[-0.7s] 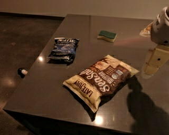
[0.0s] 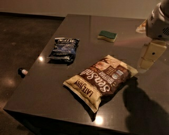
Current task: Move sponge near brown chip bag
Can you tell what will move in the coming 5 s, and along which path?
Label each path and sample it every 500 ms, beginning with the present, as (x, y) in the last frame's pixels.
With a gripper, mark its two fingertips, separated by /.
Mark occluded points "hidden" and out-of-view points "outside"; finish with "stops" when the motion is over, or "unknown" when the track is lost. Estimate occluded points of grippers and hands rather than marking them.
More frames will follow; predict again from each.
green and yellow sponge: (107, 36) (107, 36) (107, 36) (107, 36) (107, 36) (107, 36) (107, 36) (107, 36) (105, 37) (106, 35) (107, 32)
robot gripper: (140, 71)/(137, 31) (135, 63)/(136, 28) (130, 55)/(135, 26) (124, 49)/(131, 24) (116, 45)/(123, 26) (110, 43)/(117, 28) (107, 43)/(113, 30) (107, 43)/(112, 32) (108, 41)/(112, 34) (109, 37)/(111, 34) (110, 34)/(113, 31)

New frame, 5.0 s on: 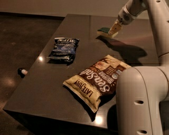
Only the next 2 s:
green and yellow sponge: (107, 32) (110, 33) (114, 33) (112, 42) (107, 52)
robot gripper: (110, 34)/(113, 31) (114, 35)/(116, 32) (118, 35)/(120, 32) (117, 44)/(118, 40) (112, 54)/(114, 50)

